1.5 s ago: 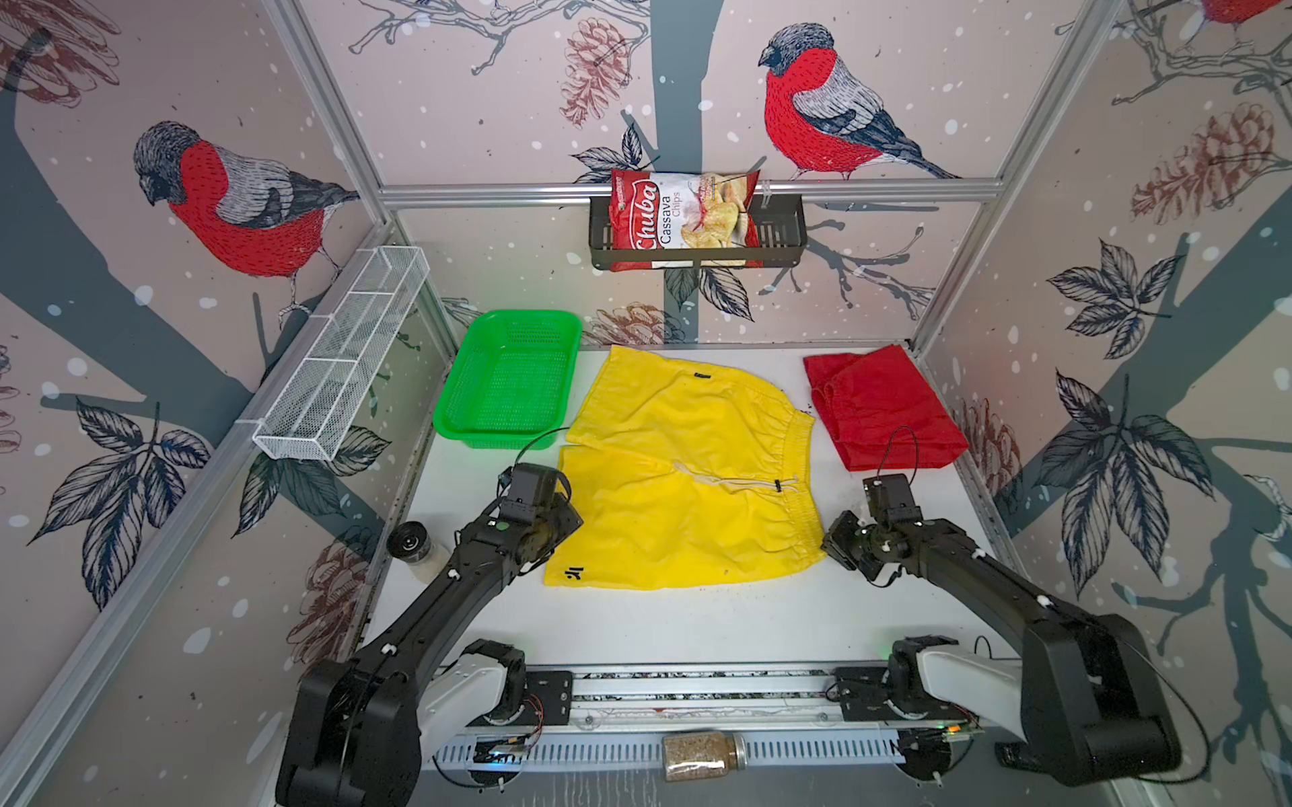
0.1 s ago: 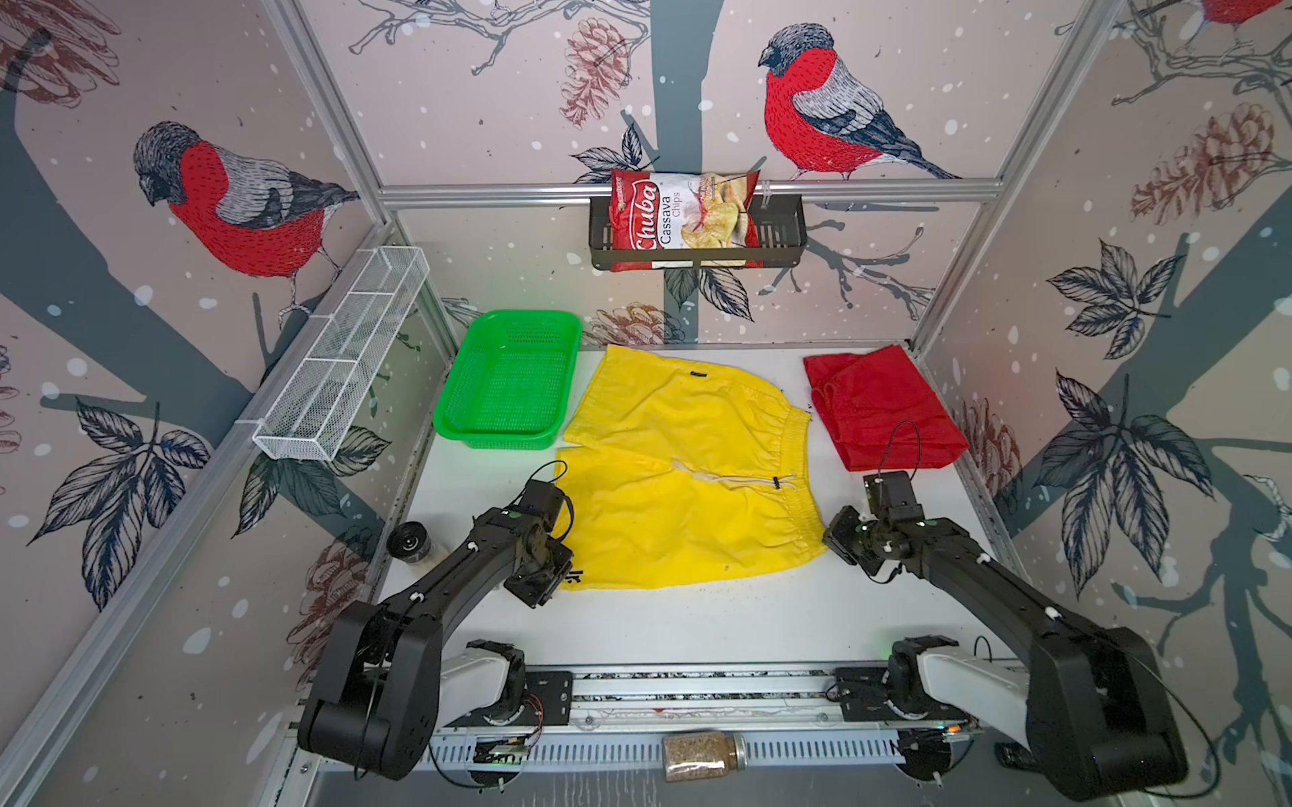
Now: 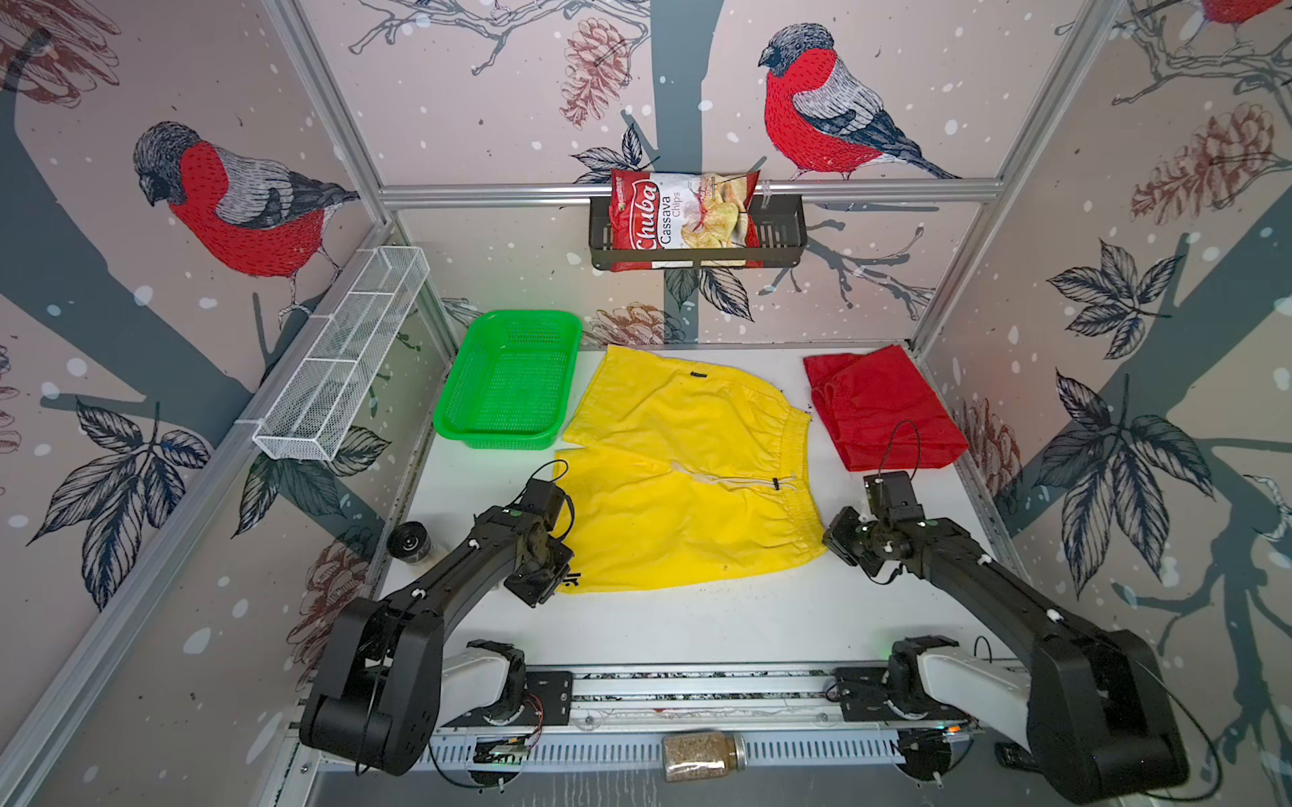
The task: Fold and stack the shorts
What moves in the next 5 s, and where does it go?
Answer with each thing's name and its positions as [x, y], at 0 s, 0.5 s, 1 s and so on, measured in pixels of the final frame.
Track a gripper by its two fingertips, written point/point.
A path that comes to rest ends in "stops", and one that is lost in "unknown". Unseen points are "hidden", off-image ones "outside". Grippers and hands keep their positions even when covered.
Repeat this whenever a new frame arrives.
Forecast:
yellow shorts: [686, 476] [693, 465] [699, 453] [704, 441] [702, 431] stops
robot's left gripper: [549, 592]/[556, 582] [549, 576]/[550, 574] [541, 527]/[542, 525] [541, 441]/[543, 440] [552, 392]/[554, 392] [562, 372]/[564, 372] [574, 356]/[576, 356] [587, 349]/[589, 348] [597, 349]/[599, 349] [606, 364]/[607, 363] [586, 343]/[620, 336]
robot's right gripper: [825, 540]/[827, 542] [833, 543]/[835, 544] [852, 535]/[855, 537] [852, 494]/[854, 495] [854, 455]/[857, 456] [857, 434]/[859, 435] [854, 425]/[857, 427] [851, 421]/[853, 422] [846, 416]/[848, 417] [839, 414]/[841, 415] [845, 362]/[867, 374]

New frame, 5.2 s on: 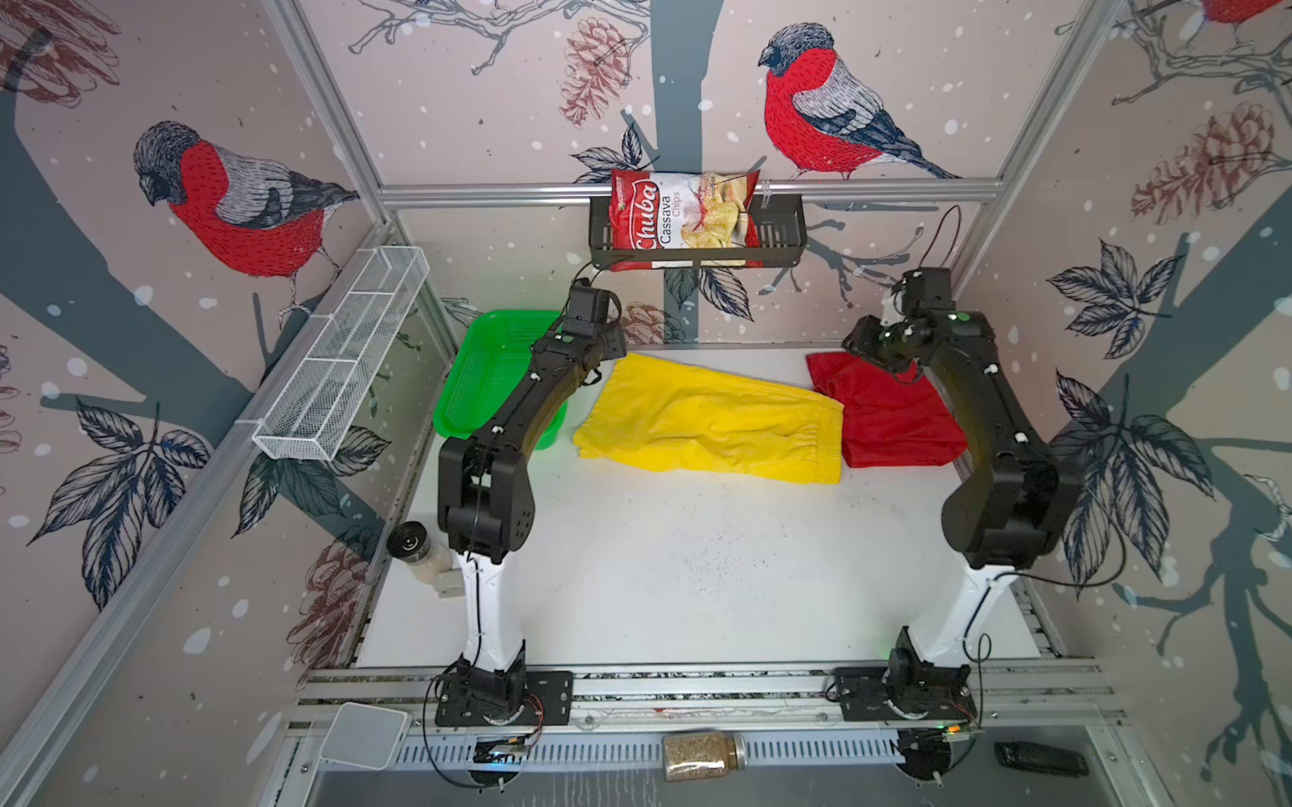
yellow shorts: [705, 422] [706, 423] [705, 441] [705, 473] [709, 480] [709, 480] [712, 480] [702, 480] [687, 488] [677, 494] [674, 494]
robot's left gripper: [585, 341]/[615, 336] [618, 429]/[623, 428] [597, 460]/[597, 459] [580, 497]/[586, 495] [641, 428]/[642, 427] [622, 435]/[623, 434] [628, 425]/[636, 423] [612, 512]/[613, 512] [569, 509]/[581, 502] [694, 468]/[724, 485] [802, 500]/[817, 541]
robot's right gripper: [842, 344]/[863, 355] [781, 433]/[794, 440] [783, 468]/[795, 474] [792, 472]/[808, 478] [761, 422]/[775, 427] [789, 445]/[806, 452] [787, 436]/[808, 442] [780, 506]/[798, 513] [752, 482]/[772, 491] [840, 459]/[856, 475] [864, 483]/[878, 505]

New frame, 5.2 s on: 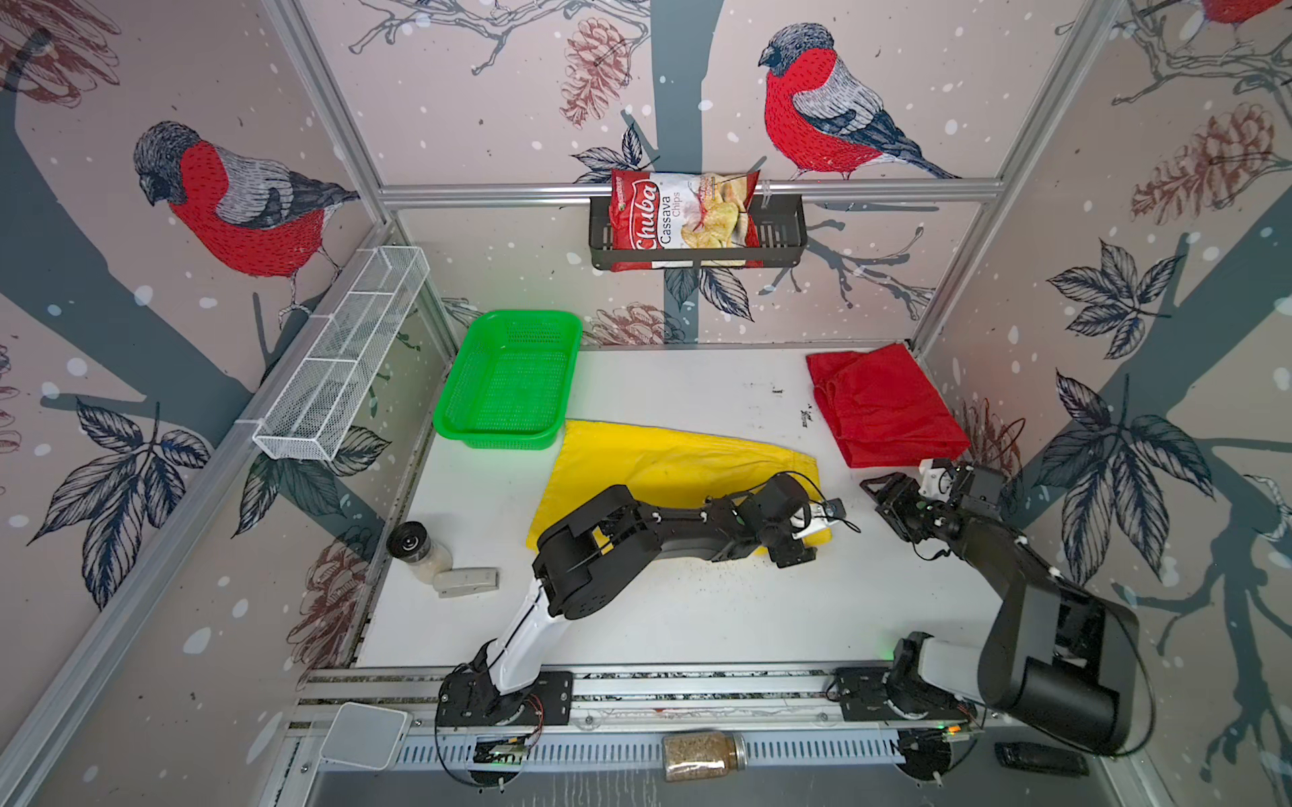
yellow shorts: [674, 494] [663, 491] [658, 490] [663, 491] [672, 493] [681, 494] [732, 487] [760, 480] [739, 476] [722, 485] [717, 488]
robot's left gripper: [802, 508]/[816, 548] [791, 521]/[796, 533] [789, 518]/[794, 526] [790, 518]/[794, 525] [789, 516]/[795, 527] [767, 502]/[787, 531] [695, 483]/[719, 497] [644, 506]/[662, 507] [661, 516]/[671, 516] [666, 517]/[675, 517] [653, 515]/[668, 513]
robot's right gripper: [863, 484]/[877, 506] [847, 478]/[862, 504] [815, 472]/[824, 507] [796, 476]/[803, 514] [790, 487]/[796, 518] [805, 496]/[808, 501] [841, 461]/[847, 463] [845, 428]/[851, 429] [793, 424]/[800, 424] [722, 440]/[729, 439] [665, 482]/[689, 478]

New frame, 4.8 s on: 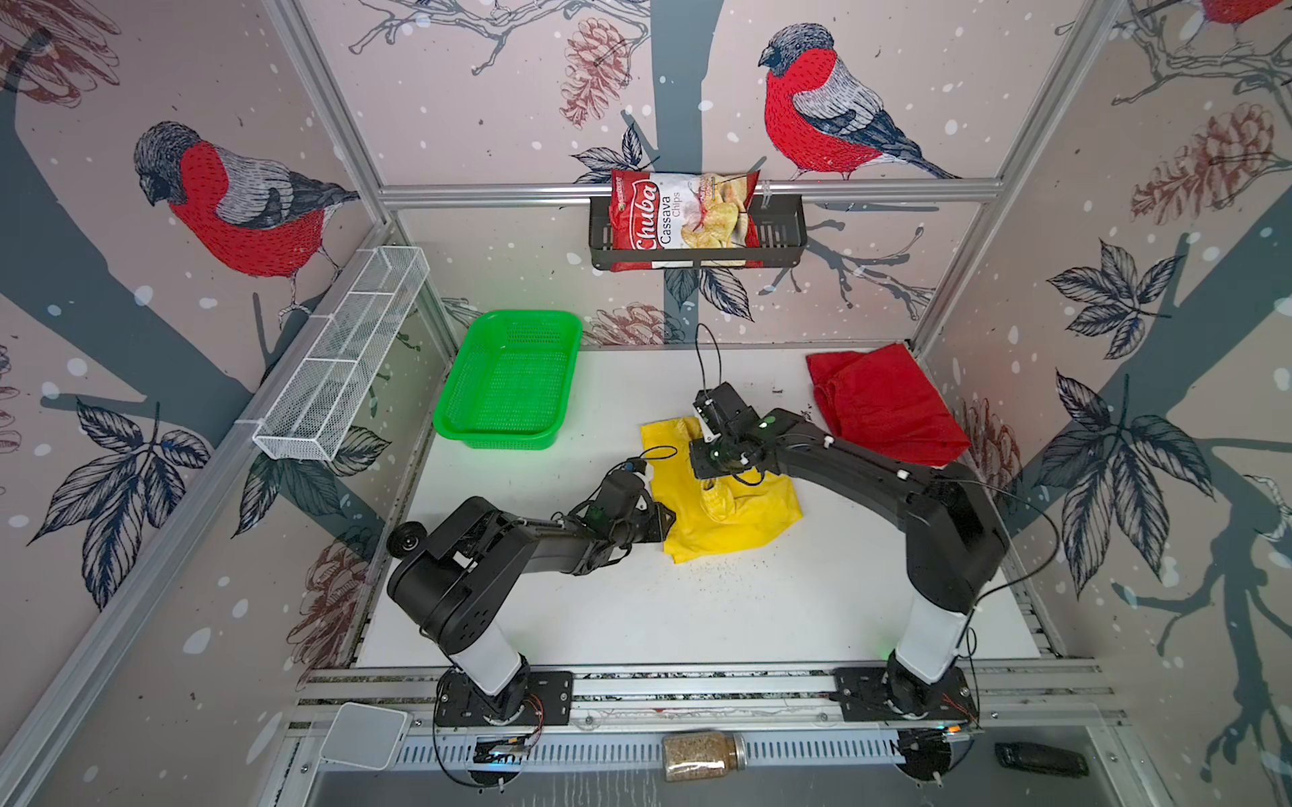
yellow shorts: [717, 488] [717, 488] [718, 487] [715, 486] [713, 487] [706, 489] [689, 494] [692, 491] [694, 487] [696, 486] [709, 476]
robot's left gripper: [665, 517]/[675, 516] [634, 492]/[651, 489] [667, 469]/[675, 468] [664, 484]/[670, 483] [665, 460]/[676, 458] [670, 507]/[677, 506] [648, 494]/[661, 494] [633, 508]/[644, 508] [637, 502]/[647, 502] stops
robot's right gripper: [692, 463]/[703, 462] [651, 462]/[679, 460] [728, 463]/[745, 467] [742, 507]/[757, 512] [742, 469]/[758, 473] [738, 523]/[751, 527] [746, 474]/[762, 481] [753, 476]/[768, 485] [738, 468]/[749, 474] [727, 485]/[735, 491] [733, 481]/[735, 482]

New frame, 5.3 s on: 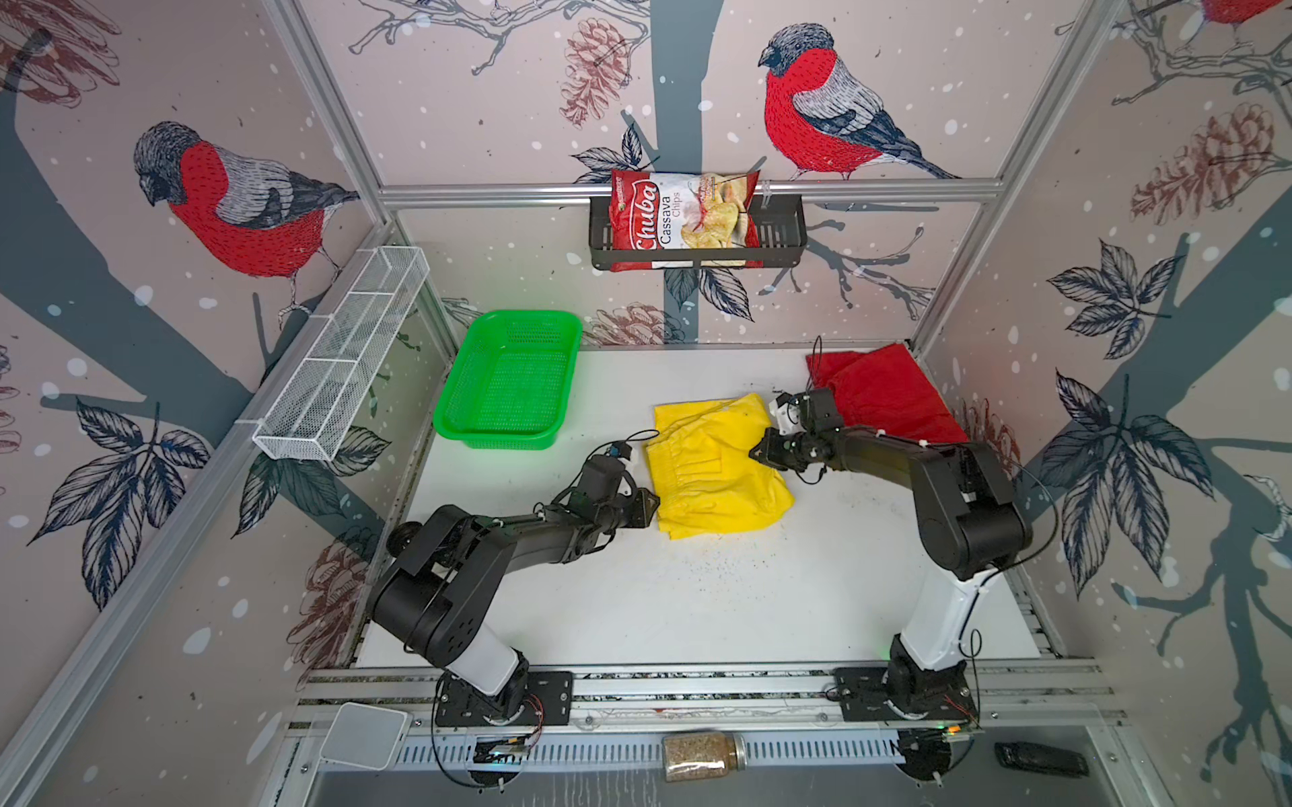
yellow shorts: [719, 468] [761, 430] [801, 406] [836, 384] [840, 372] [843, 367] [853, 369] [870, 381] [887, 395] stops
robot's left gripper: [648, 501]/[660, 501] [642, 490]/[655, 490] [639, 481]/[652, 481] [639, 473]/[653, 474] [639, 470]/[653, 470] [640, 469]/[654, 469] [641, 468]/[654, 468] [644, 462]/[658, 462] [651, 457]/[665, 457] stops
robot's right gripper: [749, 454]/[750, 455] [795, 413]/[796, 413] [829, 378]/[831, 377] [845, 354]/[847, 353] [849, 339]/[850, 338] [853, 340]/[855, 339] [865, 342]/[867, 341] [887, 359]/[888, 358] [918, 380]/[936, 380] [930, 363]/[964, 365] [888, 398]/[911, 404]

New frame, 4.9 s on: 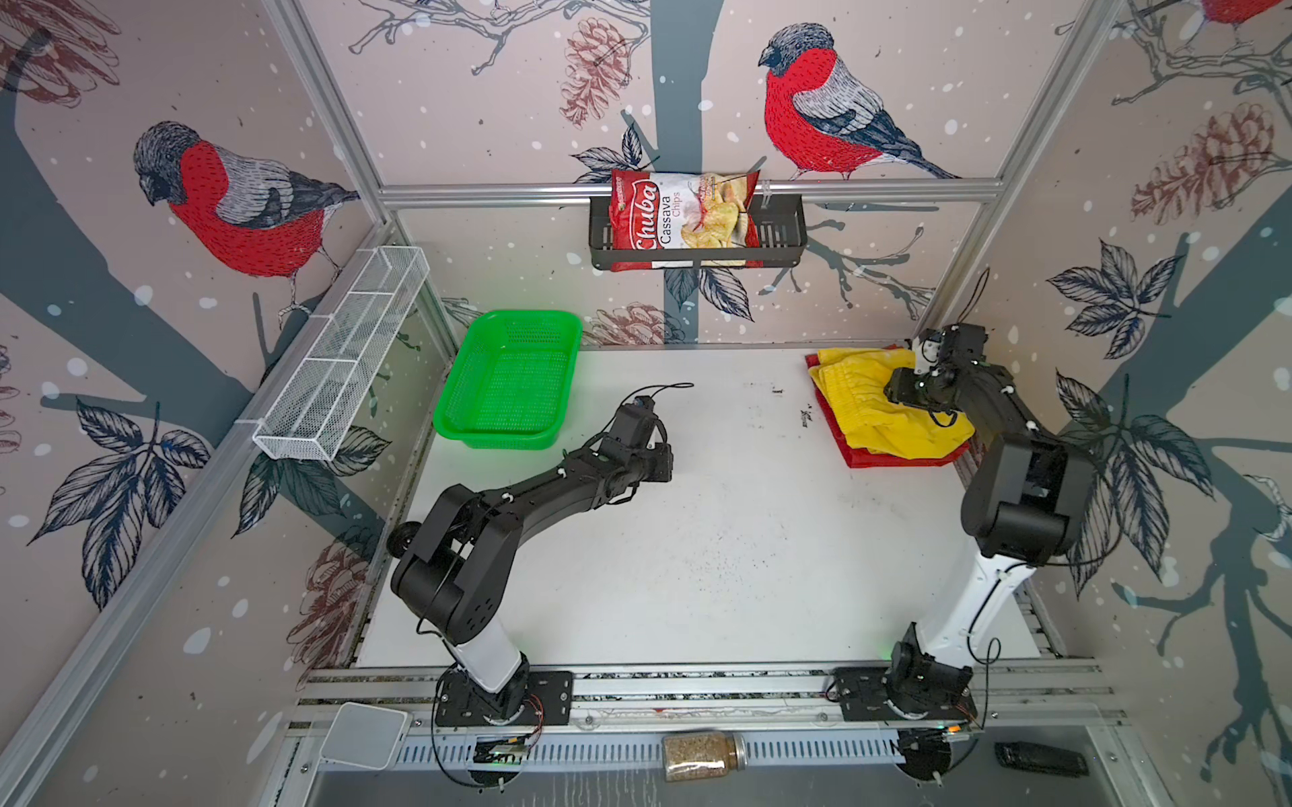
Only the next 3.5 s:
yellow shorts: [890, 403] [890, 403] [890, 403] [876, 403] [863, 403] stops
robot's left gripper: [659, 457]/[672, 457] [657, 462]/[671, 463] [656, 462]/[670, 462] [652, 464]/[667, 464] [642, 454]/[661, 453] [539, 446]/[591, 438] [494, 492]/[544, 481] [472, 463]/[522, 448]
robot's right gripper: [886, 390]/[909, 396] [891, 415]/[919, 422] [881, 367]/[910, 375] [847, 402]/[872, 412] [831, 381]/[855, 394] [872, 363]/[919, 381] [859, 455]/[907, 469] [852, 449]/[900, 457]

